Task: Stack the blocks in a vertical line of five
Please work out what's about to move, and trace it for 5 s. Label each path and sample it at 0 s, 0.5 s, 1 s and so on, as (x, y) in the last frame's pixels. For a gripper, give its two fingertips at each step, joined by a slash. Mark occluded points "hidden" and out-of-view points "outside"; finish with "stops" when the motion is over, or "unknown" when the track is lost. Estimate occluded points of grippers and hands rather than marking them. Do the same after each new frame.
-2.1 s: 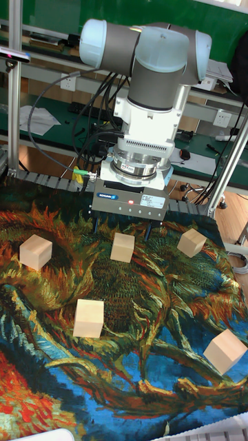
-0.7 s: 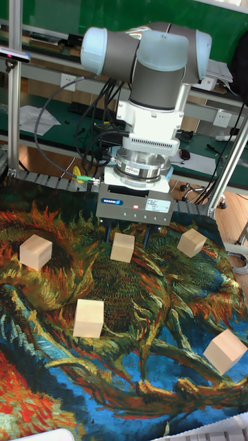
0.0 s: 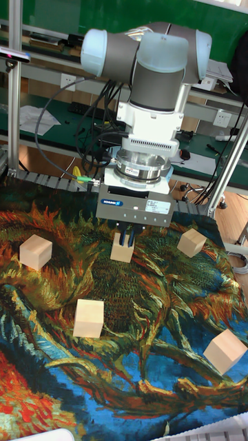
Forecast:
parallel two-finger gripper: (122, 245)/(130, 246) (125, 246)/(131, 246) (127, 245)/(132, 246) (127, 244)/(132, 245) (124, 244)/(129, 245) (128, 246)/(133, 247) (135, 247)/(140, 247) (137, 246)/(142, 246) (133, 244)/(137, 245) (122, 231)/(127, 232) (123, 229)/(127, 230)

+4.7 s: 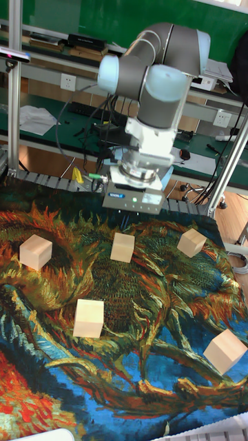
parallel two-finger gripper: (121, 229)/(126, 229) (124, 229)/(128, 230) (120, 230)/(125, 231) (118, 229)/(122, 230) (117, 228)/(121, 229) (120, 230)/(124, 231) (115, 236)/(127, 237) (113, 239)/(136, 240) (112, 238)/(144, 242) (108, 243)/(139, 248) (108, 246)/(139, 253)

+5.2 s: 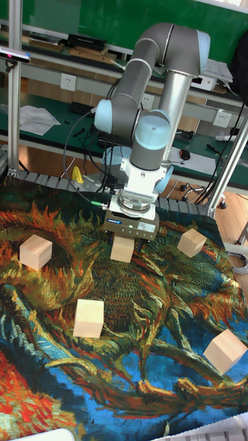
wooden cube block: (122, 247) (122, 247) (122, 247) (123, 247) (123, 248) (123, 248) (124, 247) (124, 247) (124, 244) (120, 240) (98, 229)
parallel two-finger gripper: (110, 246)/(138, 252) (110, 246)/(135, 251) (111, 248)/(133, 252) (111, 248)/(134, 252) (112, 248)/(134, 252) (112, 251)/(135, 254) (112, 250)/(135, 253) (113, 249)/(135, 252) (113, 246)/(135, 248) (108, 242)/(131, 244) (85, 232)/(111, 231)

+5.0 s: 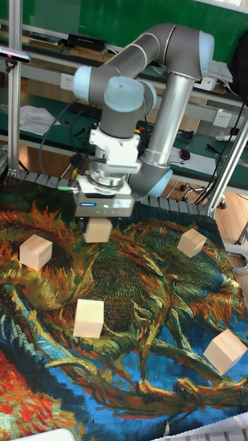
wooden cube block: (98, 229) (104, 226) (106, 222) (96, 222) (74, 225) (51, 228) (40, 231) (37, 234) (35, 234) (35, 236) (36, 237)
parallel two-finger gripper: (85, 232)/(111, 231) (91, 231)/(116, 228) (93, 227)/(118, 225) (84, 227)/(109, 223) (62, 232)/(85, 225) (40, 236)/(62, 226) (30, 241)/(51, 229) (28, 243)/(48, 231) (26, 244)/(45, 231) (26, 246)/(46, 233) (27, 248)/(46, 234)

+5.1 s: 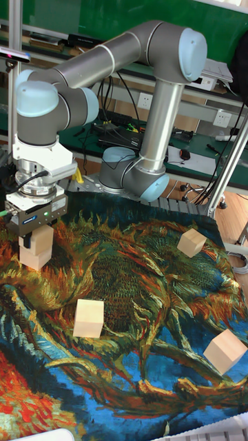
parallel two-finger gripper: (27, 248)/(46, 234) (28, 247)/(47, 234) (28, 247)/(48, 233) (28, 247)/(47, 233) (28, 247)/(47, 234) (29, 247)/(48, 233) (30, 247)/(49, 232) (27, 250)/(55, 229) stops

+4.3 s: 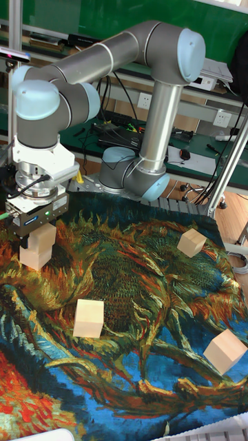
parallel two-finger gripper: (24, 248)/(53, 228) (26, 249)/(54, 229) (28, 249)/(56, 229) (31, 250)/(58, 230) (34, 249)/(61, 229) (35, 248)/(62, 228) (31, 247)/(58, 228) (27, 246)/(55, 227) (25, 244)/(52, 225) (23, 241)/(50, 223) (22, 241)/(50, 222)

